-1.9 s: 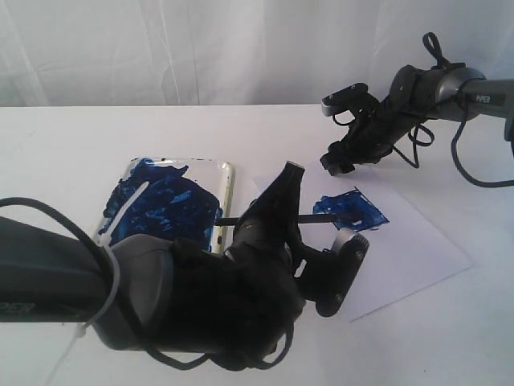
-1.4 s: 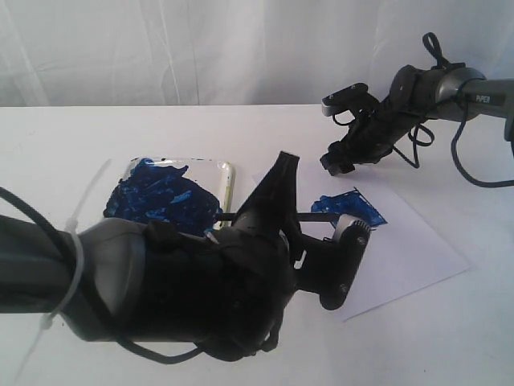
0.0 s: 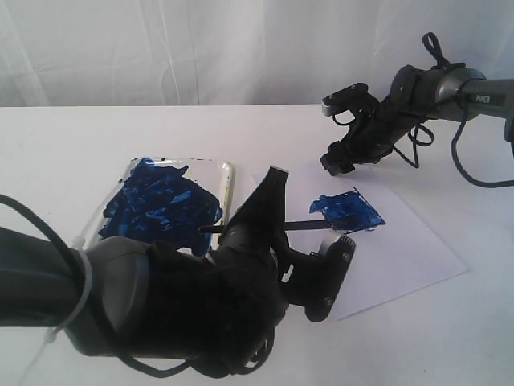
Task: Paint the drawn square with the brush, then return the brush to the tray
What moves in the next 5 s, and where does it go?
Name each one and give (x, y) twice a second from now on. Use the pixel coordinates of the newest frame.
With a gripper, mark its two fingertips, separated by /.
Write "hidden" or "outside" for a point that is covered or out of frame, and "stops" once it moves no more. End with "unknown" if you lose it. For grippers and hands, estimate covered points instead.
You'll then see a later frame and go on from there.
black paintbrush: (275, 226) (274, 220) (273, 216) (266, 229) (268, 234) (269, 231) (267, 207) (237, 195) (164, 203) (116, 214) (106, 231)
robot's left gripper: (265, 215)/(261, 230) (263, 204)/(259, 218) (263, 201)/(259, 217) (252, 215)/(249, 230) (255, 221)/(252, 236) (257, 224)/(254, 240) (261, 227)/(259, 242) (243, 185)/(242, 201) (154, 190)/(153, 209) (75, 172)/(80, 188) (60, 190)/(65, 205)

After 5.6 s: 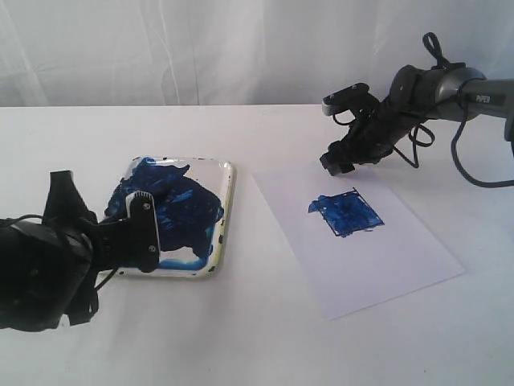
robot's left gripper: (82, 218)/(88, 244) (105, 181)/(112, 192) (14, 141)/(18, 142) outside outside outside outside outside outside outside outside
robot's right gripper: (367, 159)/(395, 151) (368, 157)/(396, 149) (378, 114)/(409, 108) (432, 157)/(432, 157) (473, 181)/(473, 181) outside outside outside outside outside outside

